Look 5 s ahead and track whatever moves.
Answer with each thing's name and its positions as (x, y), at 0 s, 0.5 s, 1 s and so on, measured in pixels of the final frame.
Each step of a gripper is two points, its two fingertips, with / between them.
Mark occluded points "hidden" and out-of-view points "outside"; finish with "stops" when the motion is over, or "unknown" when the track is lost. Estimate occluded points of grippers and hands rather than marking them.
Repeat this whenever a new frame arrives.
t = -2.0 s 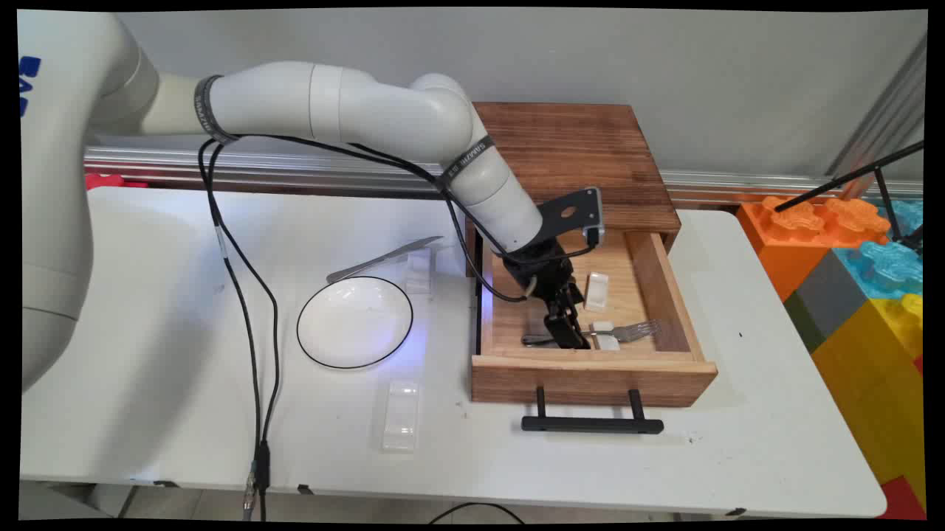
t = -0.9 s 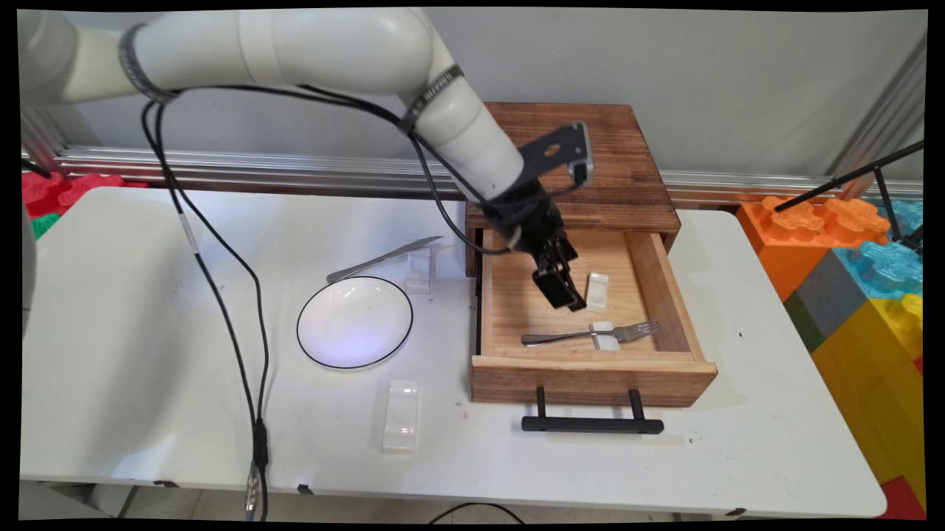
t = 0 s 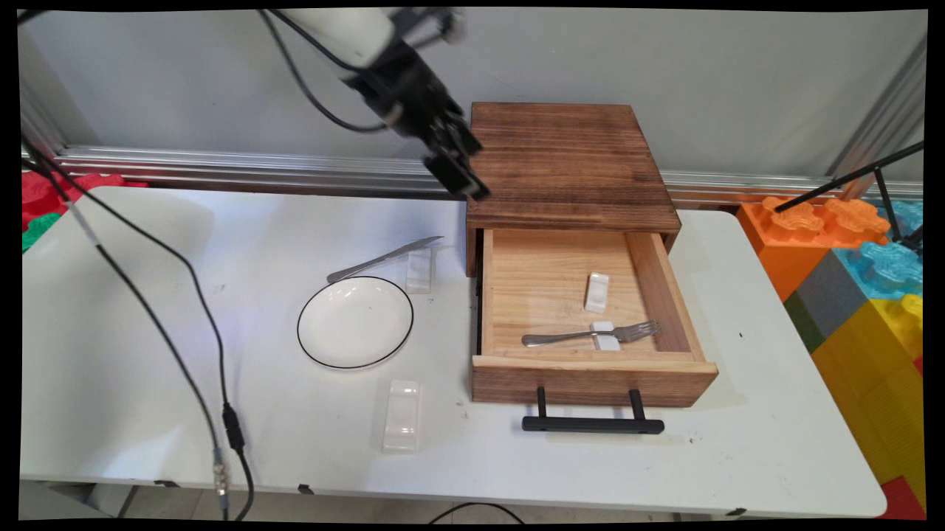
silver table knife: (385, 258) (385, 258) (385, 258) (385, 258) (385, 258) (385, 258) (385, 258) (385, 258) (384, 257) (383, 256) (370, 245)
black robot gripper: (481, 198)/(480, 164) (402, 167)/(402, 135) (360, 177)/(359, 146) (365, 202)/(363, 172) (370, 228)/(367, 199) (375, 250)/(371, 222) (379, 259)/(376, 231) (384, 268)/(380, 241) (386, 265)/(382, 248) (386, 263)/(383, 252) (373, 253)/(370, 240)

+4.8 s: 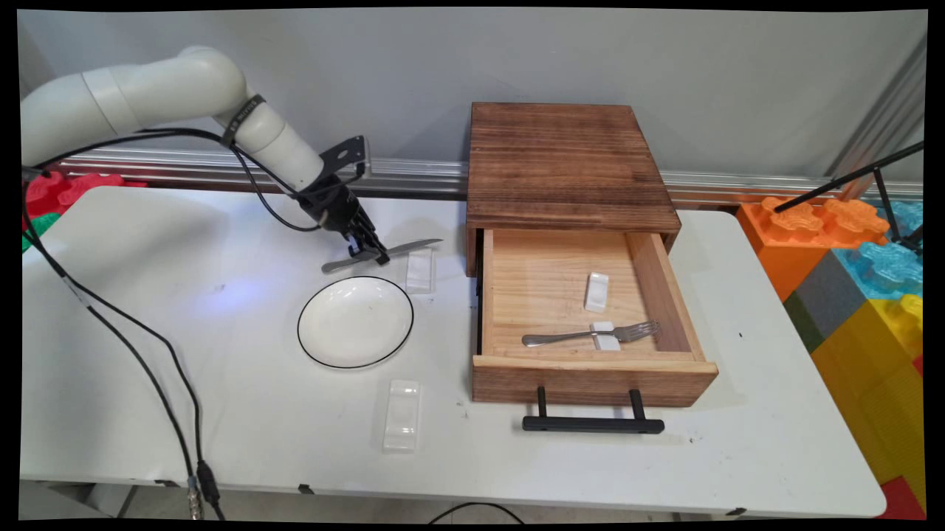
silver table knife: (381, 255) (354, 229) (368, 216) (391, 206) (420, 200) (490, 217) (543, 235) (569, 249) (582, 256) (578, 265) (573, 276)
black robot gripper: (384, 263)/(381, 251) (356, 238)/(353, 225) (369, 226)/(366, 213) (392, 218)/(389, 204) (420, 213)/(417, 198) (487, 227)/(484, 213) (539, 246)/(536, 231) (564, 259)/(561, 244) (577, 265)/(574, 251) (572, 274)/(569, 260) (569, 285)/(565, 271)

